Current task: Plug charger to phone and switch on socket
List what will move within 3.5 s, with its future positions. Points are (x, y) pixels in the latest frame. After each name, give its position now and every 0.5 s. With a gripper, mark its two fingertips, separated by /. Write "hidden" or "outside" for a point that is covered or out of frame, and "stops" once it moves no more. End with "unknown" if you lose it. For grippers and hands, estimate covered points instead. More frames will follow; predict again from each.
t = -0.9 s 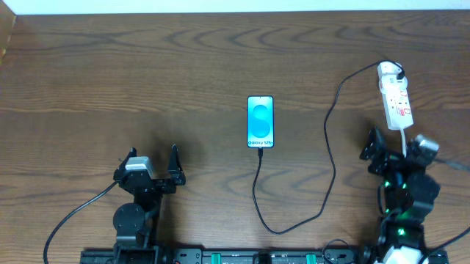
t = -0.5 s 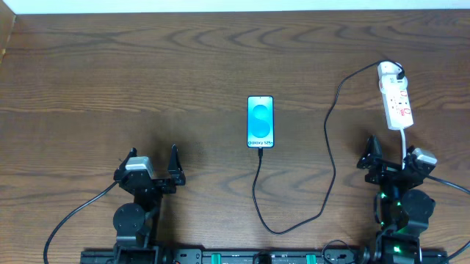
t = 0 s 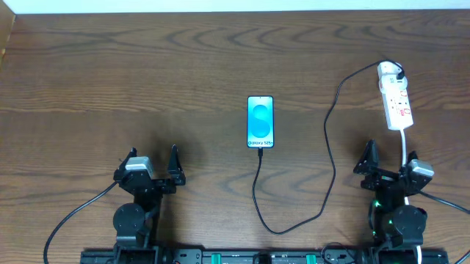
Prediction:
robot's right gripper: (379, 142)/(417, 153) (359, 147)/(402, 147) stops

